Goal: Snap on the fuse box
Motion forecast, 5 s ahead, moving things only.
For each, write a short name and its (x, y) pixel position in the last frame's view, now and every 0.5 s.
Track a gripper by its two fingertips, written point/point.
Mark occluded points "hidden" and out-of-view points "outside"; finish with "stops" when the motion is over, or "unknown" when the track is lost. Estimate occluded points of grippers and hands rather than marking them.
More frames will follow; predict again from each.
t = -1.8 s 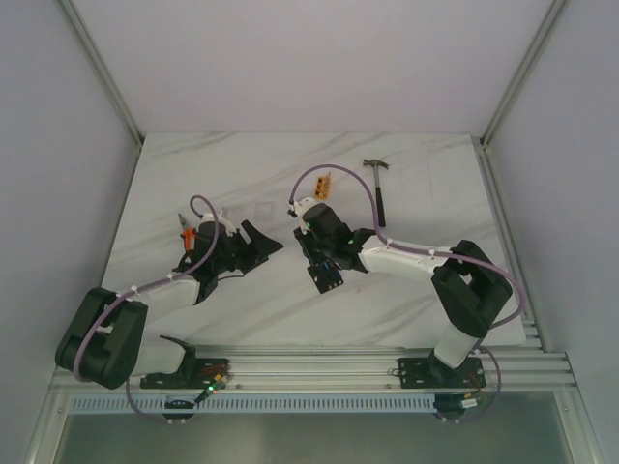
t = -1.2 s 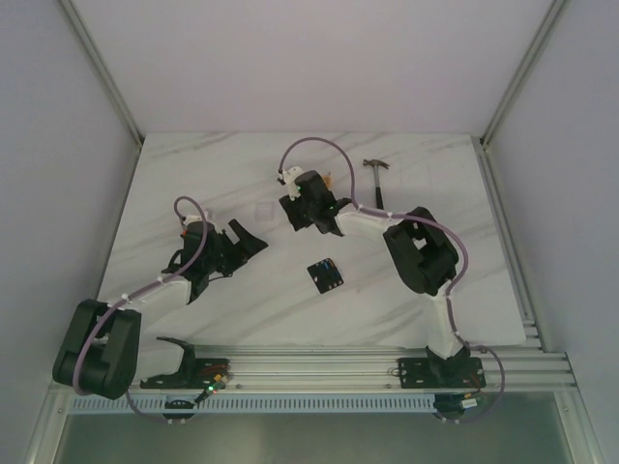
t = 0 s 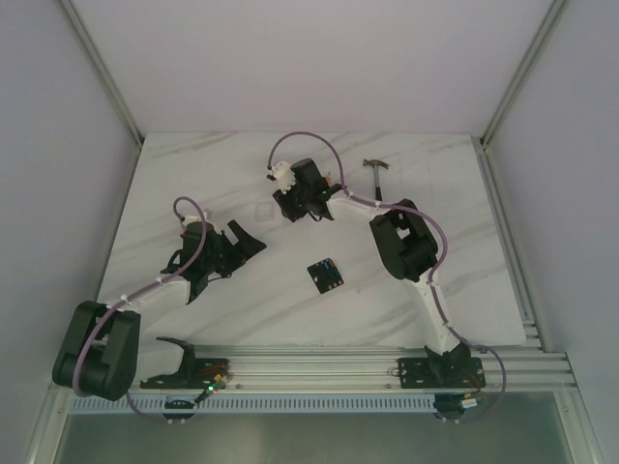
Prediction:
robot's left gripper: (245, 260)/(264, 245) (245, 260)/(264, 245) (245, 260)/(264, 245) (245, 260)/(264, 245) (245, 260)/(264, 245) (245, 260)/(265, 245) (247, 260)/(266, 246) (256, 255)/(274, 244) (271, 242)/(284, 236) (281, 238)/(288, 235) (283, 236)/(288, 234)
robot's right gripper: (284, 215)/(291, 207) (286, 215)/(292, 209) (286, 215)/(293, 209) (287, 214)/(293, 209) (286, 215)/(294, 210) (286, 213)/(293, 209) (288, 213)/(294, 211) (295, 223)/(300, 221) (291, 223)/(298, 223) (288, 226)/(294, 226) (286, 228)/(292, 229)

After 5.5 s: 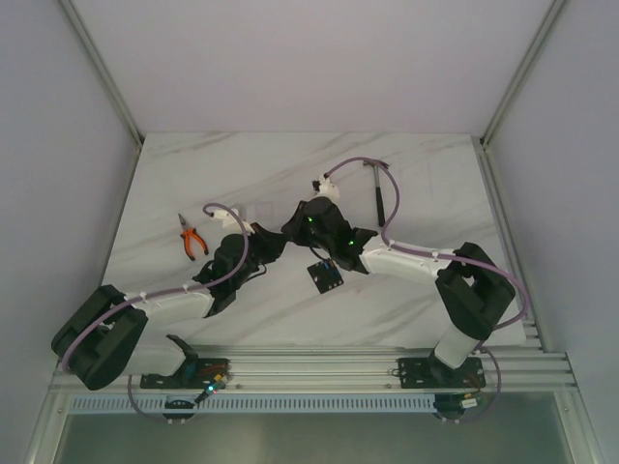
small blue fuse: hidden hidden (289, 231) (307, 241) (314, 249) (315, 251) (316, 252) (316, 253) (317, 254) hidden hidden
robot's left gripper: (286, 235)/(287, 235) (286, 235)/(286, 235) (289, 233)/(289, 233) (307, 243)/(307, 243) (315, 252)/(315, 252) (317, 255)/(317, 255) (317, 255)/(317, 255) (317, 255)/(317, 255) (319, 257)/(319, 257) (316, 249)/(317, 252) (305, 260)/(311, 260)
robot's right gripper: (283, 229)/(290, 230) (283, 229)/(294, 231) (312, 218)/(325, 212) (315, 239)/(322, 226) (315, 254)/(316, 244) (315, 256)/(316, 249) (318, 254)/(319, 246) (318, 255)/(318, 250) (317, 254)/(317, 252) (319, 246)/(319, 245) (326, 255)/(327, 255)

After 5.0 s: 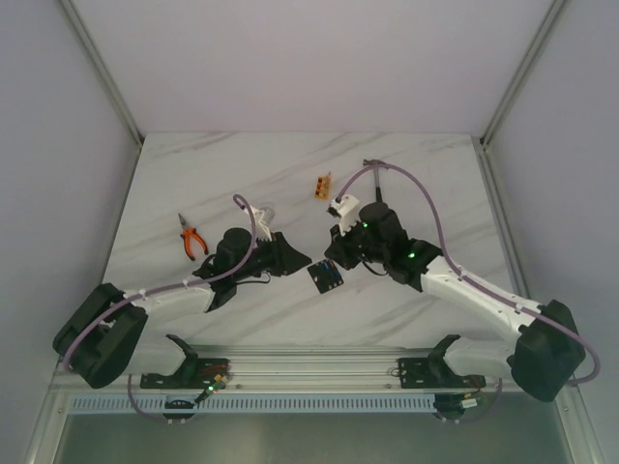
robot's left gripper: (305, 259)/(311, 259) (306, 276)/(311, 274) (310, 278)/(315, 276) (313, 278)/(317, 276) stops
robot's right gripper: (326, 253)/(327, 252) (326, 269)/(327, 268) (326, 273)/(327, 272) stops

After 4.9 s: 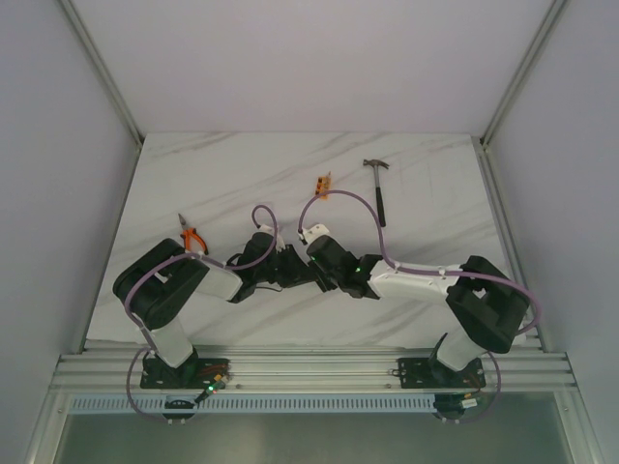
black fuse box base: (327, 275) (327, 275) (327, 275) (327, 275) (327, 274) (325, 270) (321, 267) (314, 269) (311, 271) (310, 272) (299, 275)
robot's left gripper: (316, 278)/(318, 277) (316, 278)/(319, 276) (316, 278)/(318, 276) (316, 278)/(319, 276) (316, 278)/(318, 276) (316, 277)/(318, 276) (313, 273)/(315, 271) (301, 274)/(307, 271) (271, 268)/(285, 262) (244, 265)/(266, 255) (236, 231)/(265, 222)
robot's right gripper: (326, 274)/(327, 273) (324, 278)/(330, 273) (325, 271)/(330, 268) (327, 275)/(330, 273) (327, 274)/(328, 273) (326, 274)/(327, 273) (323, 270)/(324, 269) (309, 272)/(314, 270) (305, 263)/(317, 257) (329, 257)/(343, 253) (313, 266)/(327, 260)

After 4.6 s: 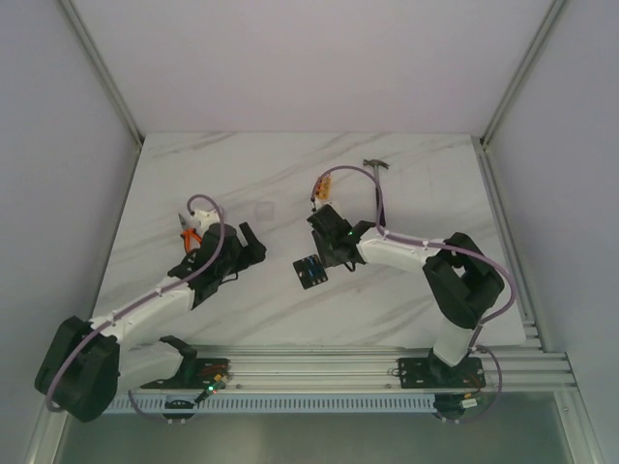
black fuse box base: (310, 272) (296, 276) stops
small blue fuse: (309, 273) (294, 276) (294, 276) (294, 276) (294, 276) hidden hidden hidden hidden hidden hidden
robot's left gripper: (238, 257)/(263, 247) (236, 225)/(264, 217) (244, 223)/(272, 219) (249, 218)/(273, 215) (257, 213)/(273, 210) (276, 231)/(294, 229) (289, 261)/(308, 259) (291, 271)/(309, 269) (290, 272)/(308, 270) (290, 273)/(311, 271) (290, 268)/(315, 265)
robot's right gripper: (327, 261)/(340, 256) (311, 270)/(325, 264) (316, 282)/(331, 276) (307, 286)/(324, 278) (331, 272)/(356, 265) (355, 260)/(387, 257) (368, 256)/(402, 255) (369, 255)/(402, 254) (369, 255)/(402, 255) (367, 256)/(401, 255) (345, 261)/(375, 257)

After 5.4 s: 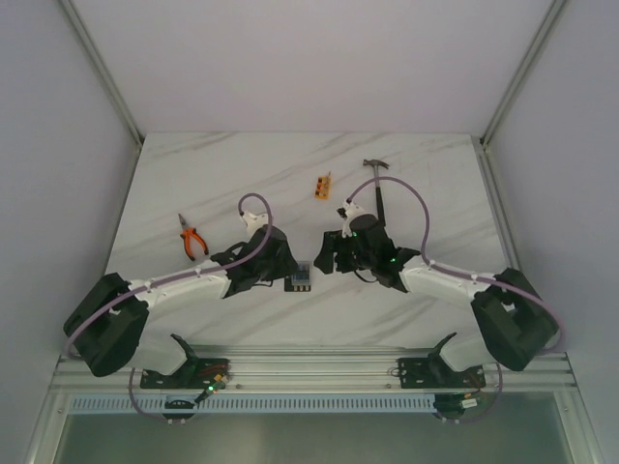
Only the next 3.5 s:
black fuse box base: (298, 276) (298, 276) (298, 275) (301, 275) (312, 279) stops
clear plastic cover: (301, 273) (301, 272) (301, 271) (304, 272) (315, 275) stops
small blue fuse: (297, 276) (297, 275) (297, 274) (301, 274) (312, 276) stops
robot's left gripper: (281, 268)/(296, 264) (290, 271)/(298, 269) (292, 270)/(297, 269) (298, 271)/(303, 269) (283, 265)/(304, 259) (185, 237)/(213, 222) (165, 240)/(194, 228) (177, 230)/(208, 225)
robot's right gripper: (315, 262)/(334, 258) (309, 270)/(316, 269) (307, 271)/(311, 270) (312, 266)/(316, 266) (350, 240)/(379, 237) (426, 227)/(458, 237) (428, 225)/(460, 234) (425, 224)/(457, 230)

